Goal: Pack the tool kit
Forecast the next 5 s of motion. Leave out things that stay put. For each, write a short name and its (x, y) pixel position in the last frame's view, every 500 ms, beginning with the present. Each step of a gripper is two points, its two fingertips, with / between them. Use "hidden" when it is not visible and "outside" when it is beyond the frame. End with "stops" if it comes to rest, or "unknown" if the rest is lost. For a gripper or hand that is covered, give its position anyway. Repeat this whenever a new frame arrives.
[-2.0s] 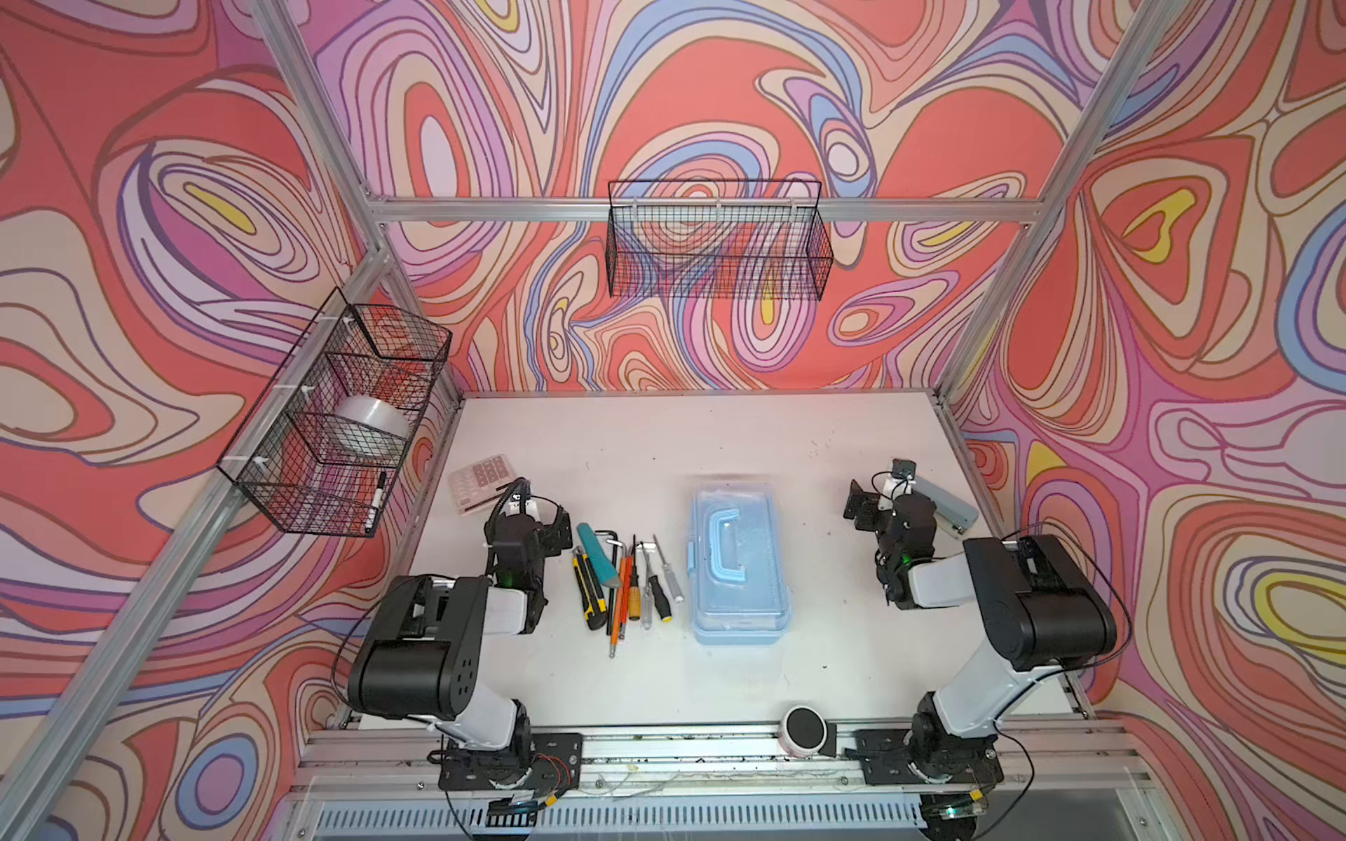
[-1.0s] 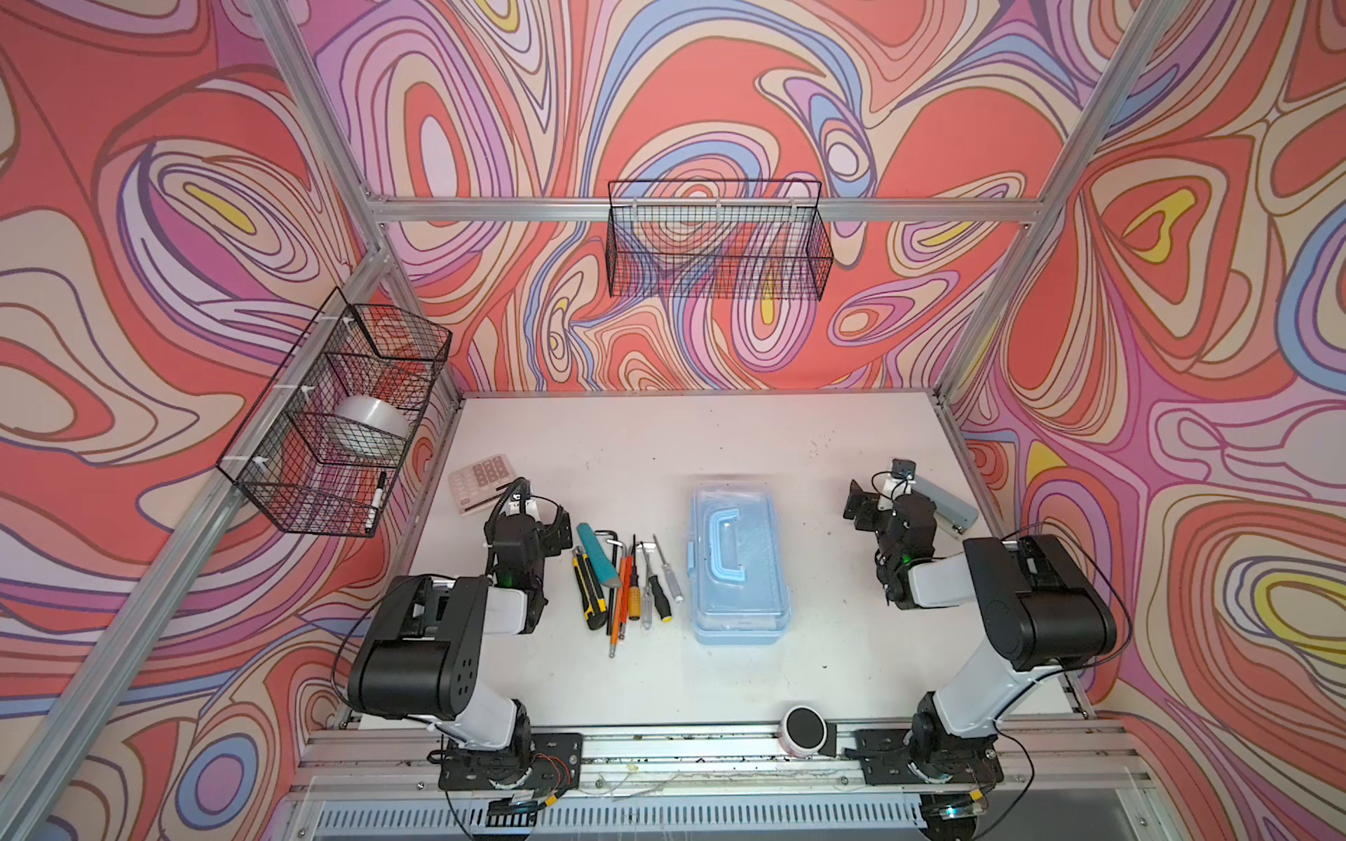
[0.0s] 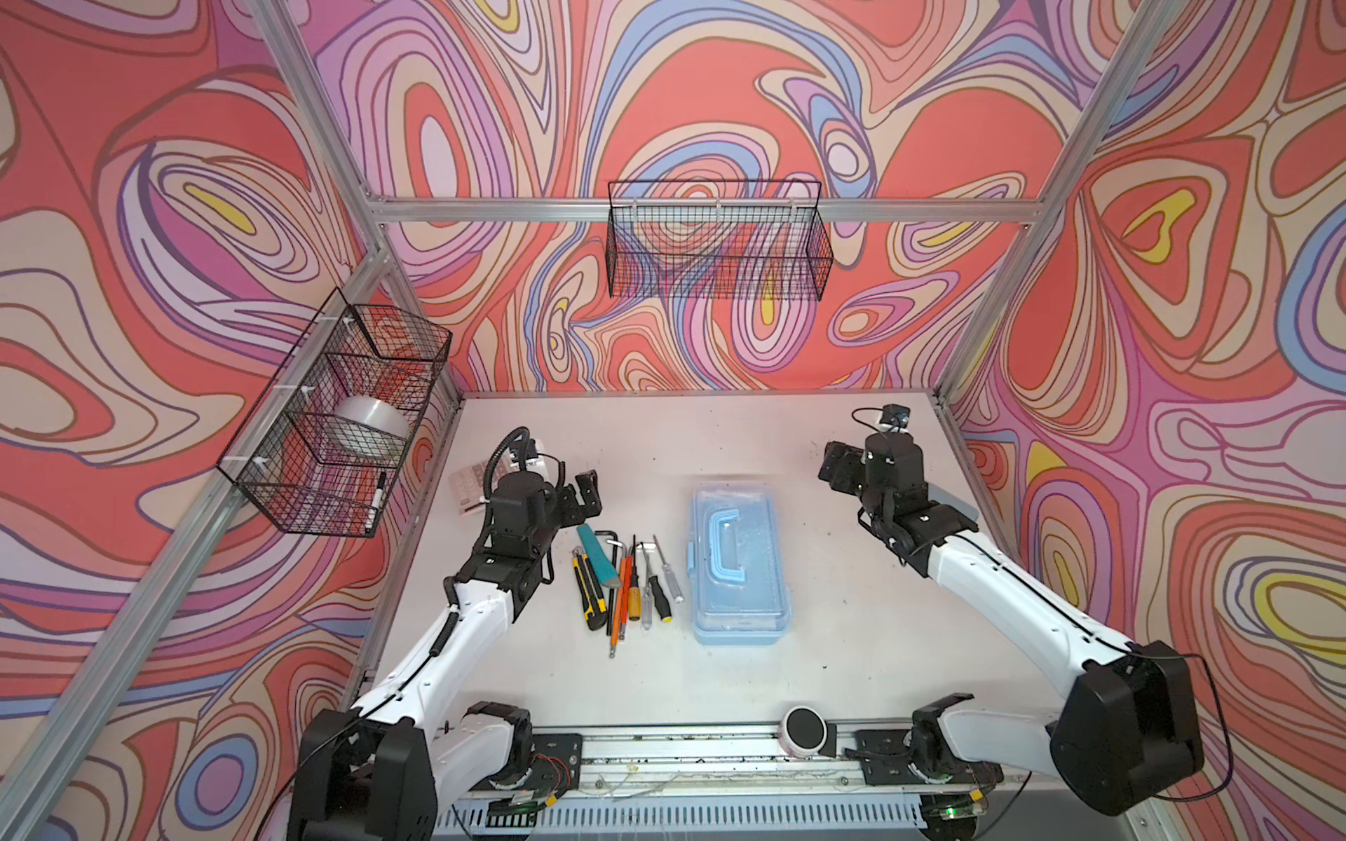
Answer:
blue tool box with clear lid: (736, 561) (736, 561) (738, 561) (741, 561) (742, 560) (742, 555) (741, 547) (741, 539) (741, 536) stops
robot's left gripper: (546, 486)/(594, 475) (633, 536)/(666, 529) (660, 555)/(689, 549) (665, 558)/(694, 553) (668, 554)/(696, 548) (669, 552)/(697, 547) (682, 542)/(710, 539) (700, 532)/(723, 526) (700, 537)/(723, 531) (710, 517)/(722, 507) (703, 505)/(706, 491)
robot's right gripper: (826, 446)/(871, 459) (737, 513)/(760, 516) (707, 541)/(728, 545) (700, 539)/(718, 548) (708, 533)/(719, 544) (709, 536)/(713, 539) (753, 516)/(755, 519) (746, 504)/(745, 507) stops

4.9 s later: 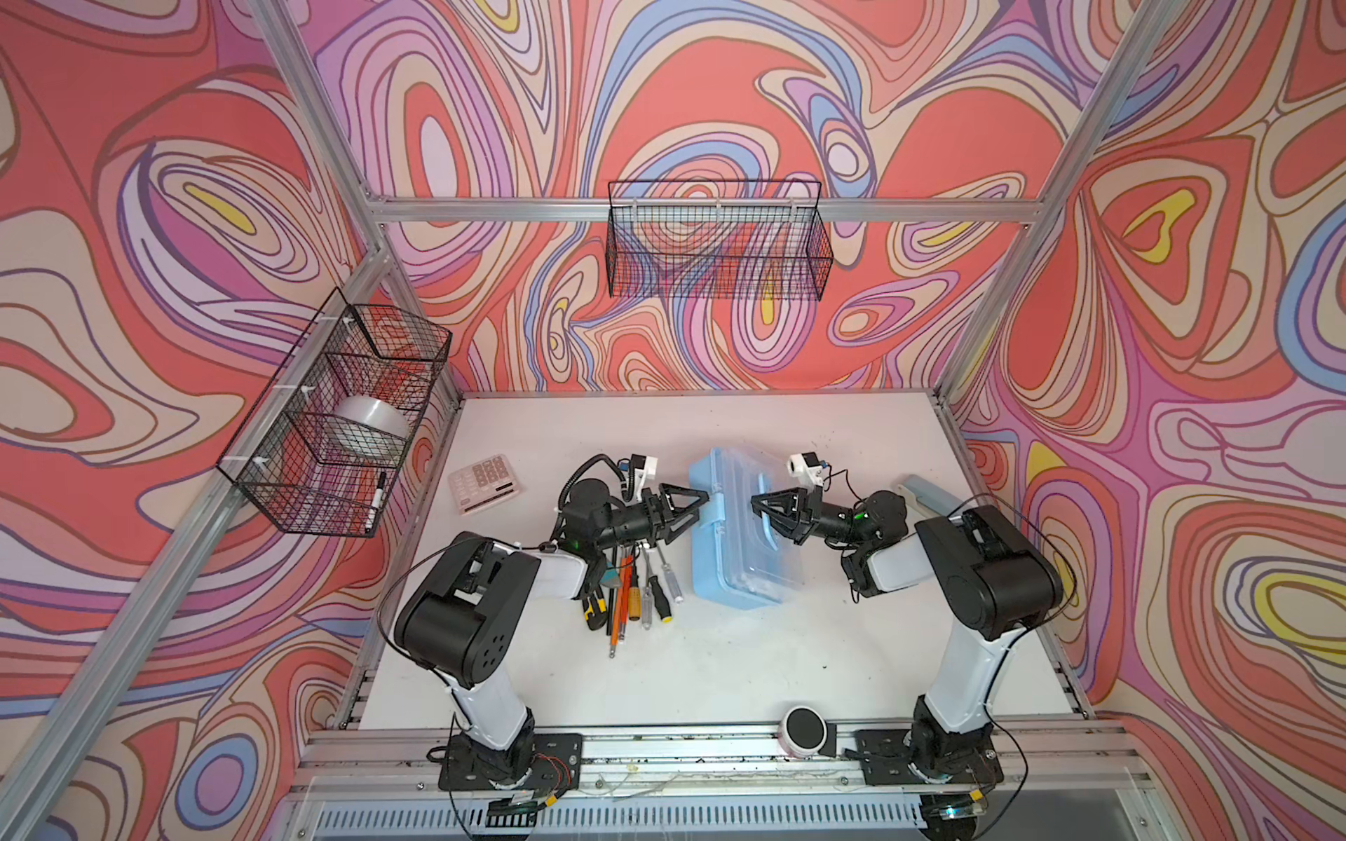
blue tool box with clear lid: (740, 530) (748, 522) (756, 528) (742, 535) (740, 534) (747, 534) (755, 534) (764, 534) stops
robot's left gripper: (704, 513)/(708, 498) (702, 487)/(702, 478) (679, 508)/(692, 499) (690, 516)/(707, 505) (719, 509)/(736, 498) (740, 489)/(756, 480) (789, 477)/(807, 469) (791, 468)/(812, 460) (811, 475)/(835, 468) (716, 475)/(753, 476) (599, 558)/(634, 553)
robot's right gripper: (751, 502)/(750, 505) (745, 501)/(745, 504) (734, 505)/(736, 507) (728, 498)/(729, 502) (735, 494)/(738, 501) (787, 471)/(799, 483) (856, 463)/(882, 480) (857, 467)/(886, 484) (859, 466)/(887, 482) (827, 472)/(851, 482) (722, 518)/(744, 515)

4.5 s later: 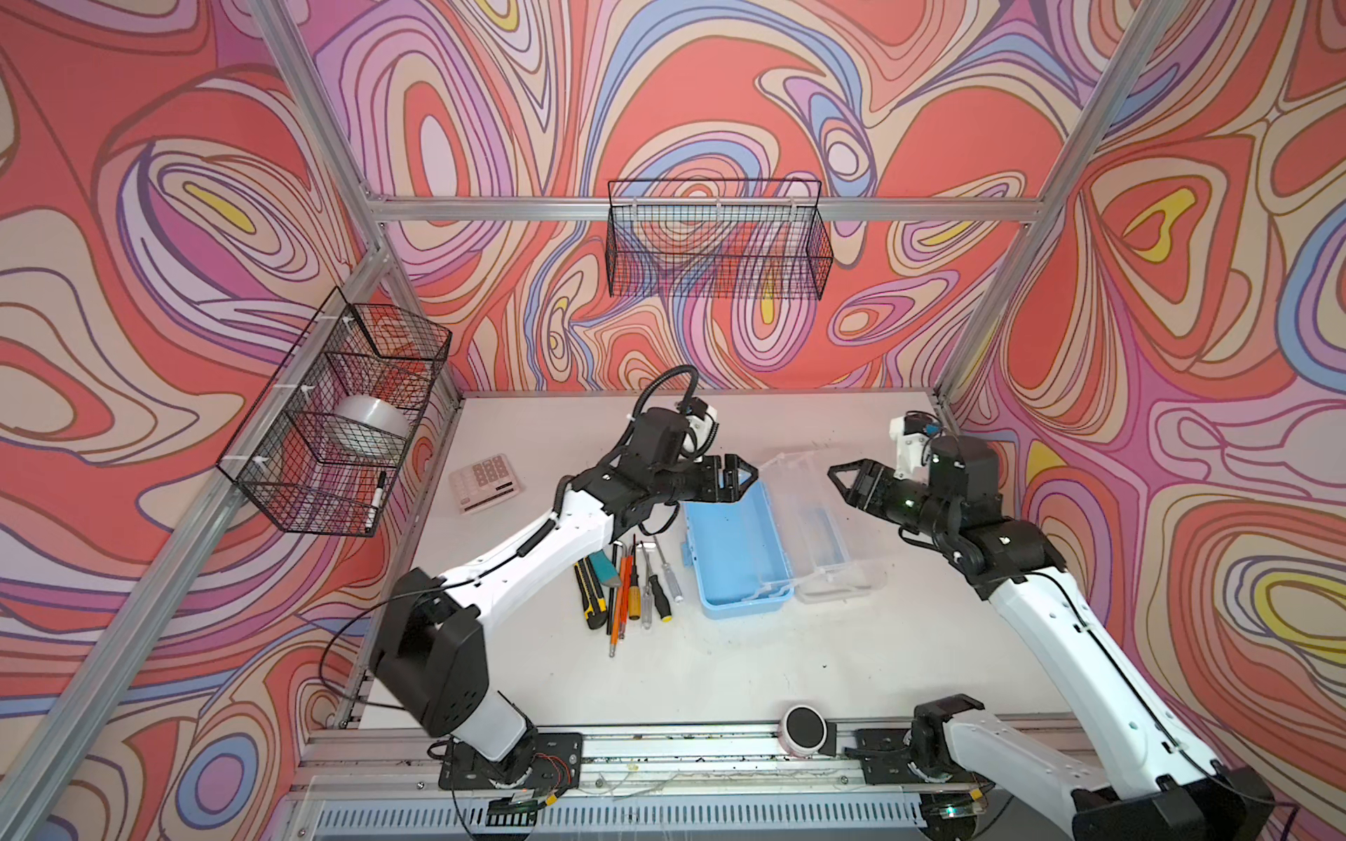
black hex key: (612, 574) (612, 574) (612, 574) (612, 574) (612, 574) (612, 574) (612, 574) (612, 574) (609, 561) (623, 549) (717, 557)
robot's left gripper: (717, 475)/(753, 475) (599, 558)/(634, 553) (609, 562)/(628, 560) (610, 555)/(622, 555) (609, 557)/(617, 557) (613, 556)/(619, 556) (615, 551)/(620, 551) (617, 547)/(617, 547) (610, 522)/(610, 522) (626, 490)/(626, 490) (711, 509)/(711, 509)
robot's right gripper: (828, 472)/(851, 482) (722, 518)/(744, 515) (722, 514)/(734, 513) (725, 512)/(731, 512) (724, 516)/(729, 515) (725, 514)/(731, 514) (736, 511)/(742, 510) (738, 509)/(745, 508) (743, 508)/(750, 508) (747, 507)/(754, 507) (756, 506)/(762, 506)

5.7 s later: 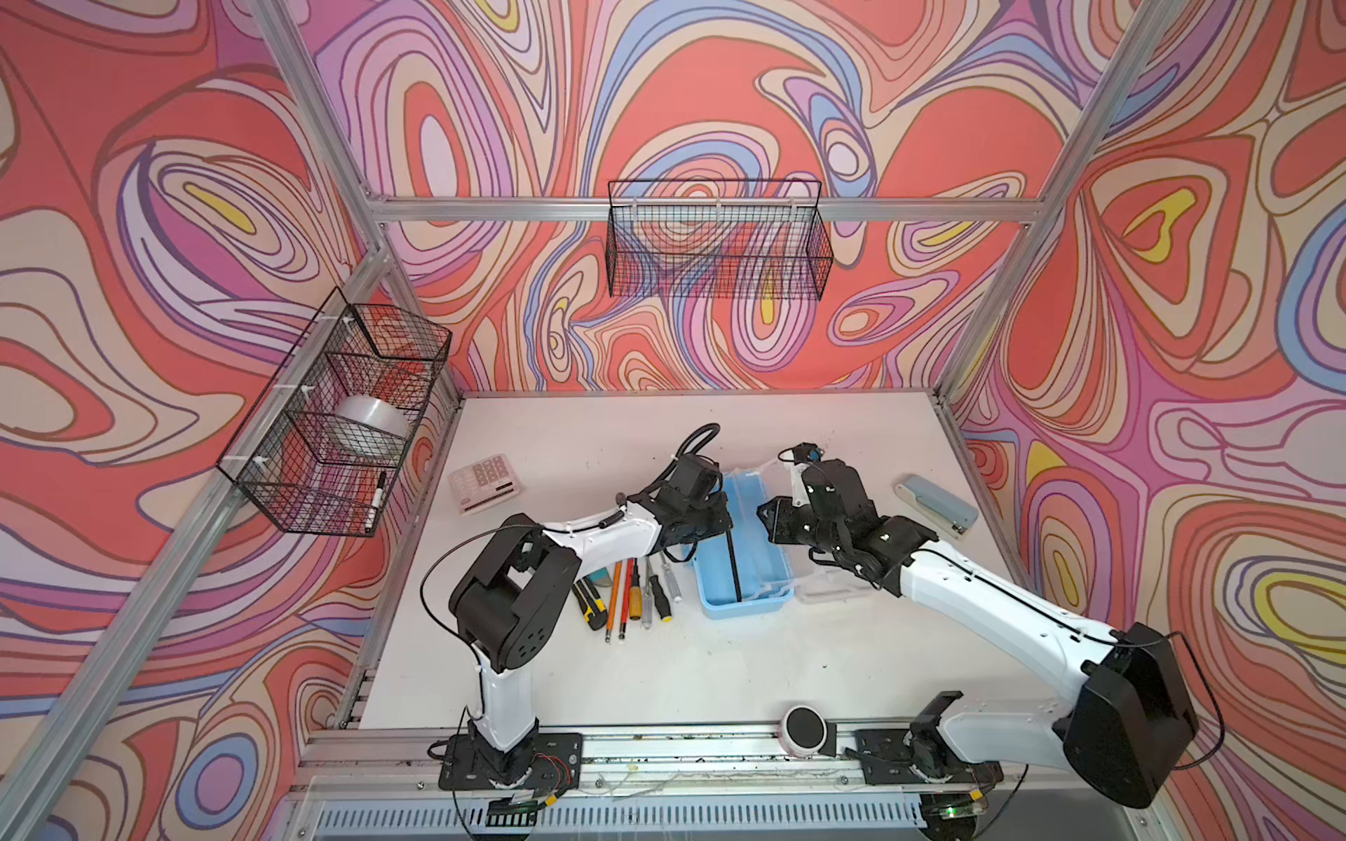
orange hex key: (614, 589) (614, 589) (614, 589) (614, 589) (614, 589) (614, 589) (615, 588) (619, 583) (642, 575) (669, 566) (696, 557)
robot's left gripper: (727, 518)/(727, 518) (731, 510)/(739, 508) (680, 498)/(705, 496) (634, 544)/(655, 544) (608, 555)/(622, 554) (611, 563)/(622, 562) (619, 562)/(620, 562) (621, 555)/(622, 555) (607, 553)/(608, 553) (633, 513)/(634, 513) (694, 521)/(694, 521)
robot's right gripper: (758, 510)/(765, 511) (756, 511)/(764, 512) (748, 515)/(760, 515) (707, 538)/(717, 537) (704, 547)/(711, 546) (704, 546)/(711, 545) (705, 543)/(712, 543) (706, 545)/(713, 544) (703, 546)/(711, 545) (703, 537)/(711, 537) (719, 531)/(726, 531)

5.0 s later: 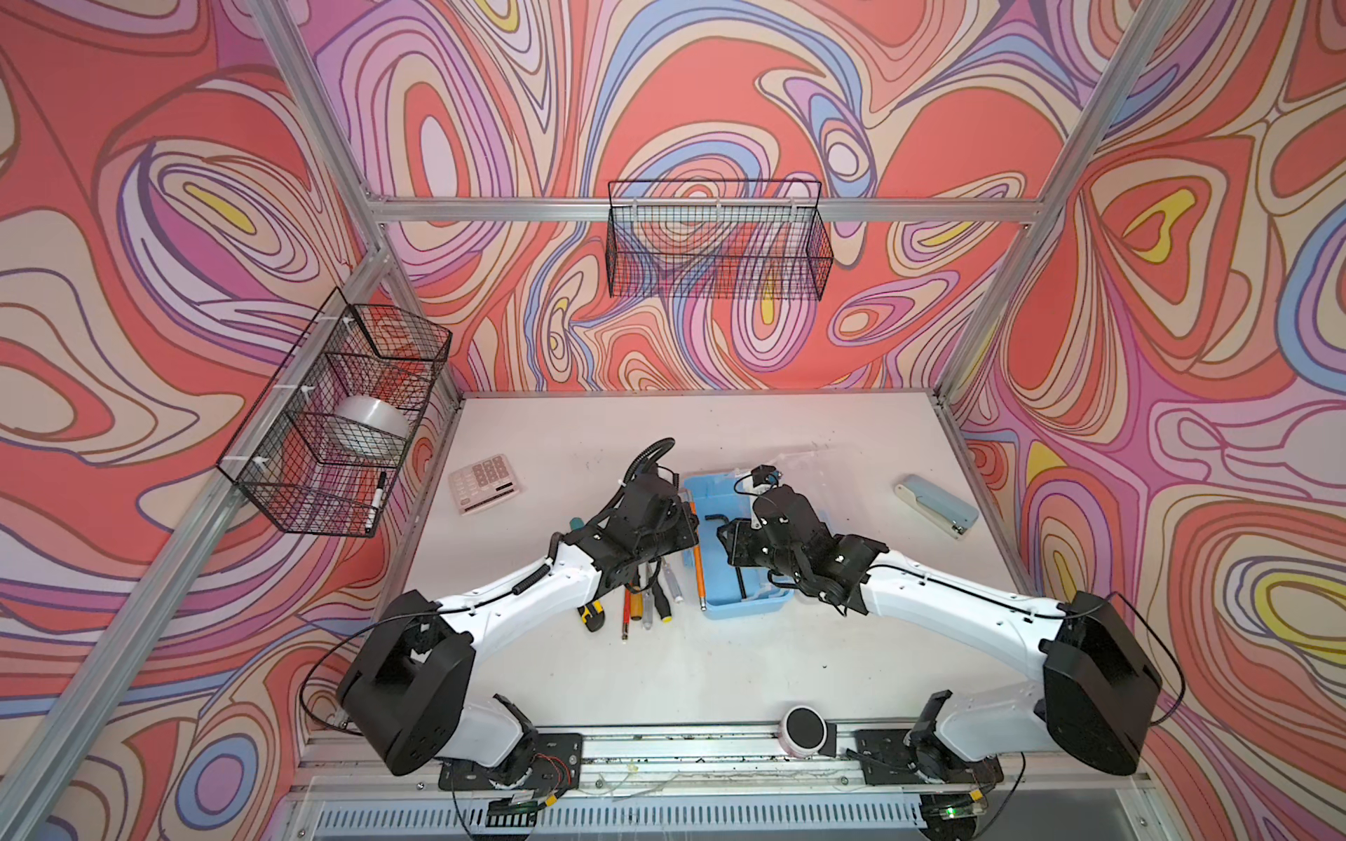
robot's left gripper: (694, 521)/(694, 521) (707, 517)/(708, 517) (715, 517)/(715, 517) (712, 526)/(718, 525) (712, 526)/(718, 524) (652, 504)/(674, 502) (611, 563)/(625, 563) (621, 573)/(631, 572) stops
robot's right gripper: (719, 531)/(726, 531) (725, 528)/(733, 529) (724, 529)/(732, 529) (725, 528)/(733, 529) (725, 528)/(733, 528) (710, 521)/(724, 521) (694, 539)/(706, 538) stops

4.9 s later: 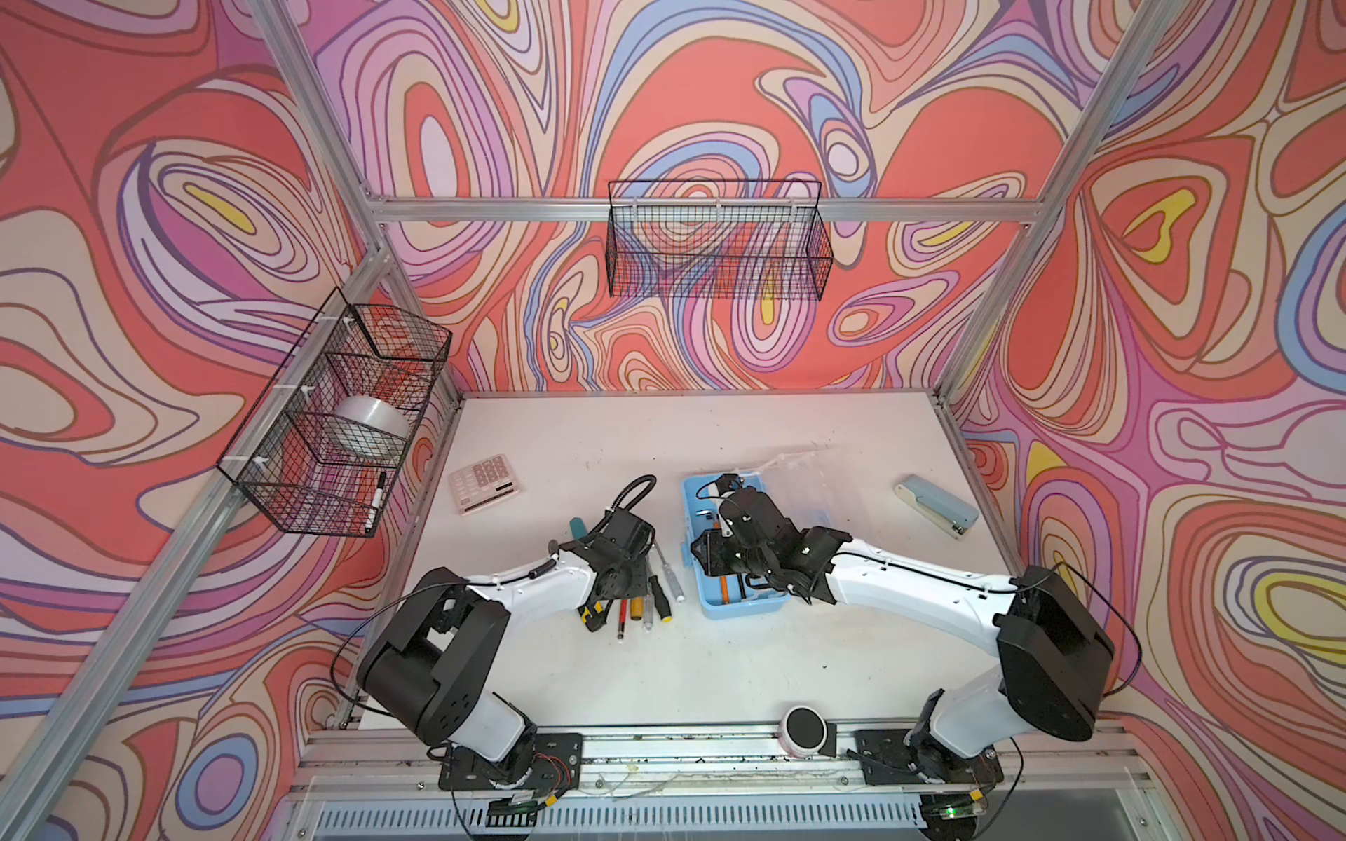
red hex key: (623, 591) (623, 587) (599, 566) (646, 556) (699, 555) (711, 554) stops
robot's left gripper: (624, 580)/(629, 579) (622, 575)/(624, 575) (598, 541)/(600, 540) (654, 524)/(656, 524) (701, 534)/(703, 533) (710, 528)/(711, 527) (710, 533)/(712, 532) (711, 533)/(712, 532) (710, 536)/(716, 535) (709, 535)/(717, 533) (673, 520)/(699, 516)
robot's right gripper: (692, 548)/(704, 547) (693, 547)/(704, 546) (692, 545)/(704, 544) (719, 538)/(732, 538) (732, 527)/(744, 528) (732, 527)/(744, 528) (732, 527)/(744, 528) (731, 530)/(744, 530) (731, 530)/(744, 530) (731, 530)/(744, 531) (719, 525)/(738, 524)

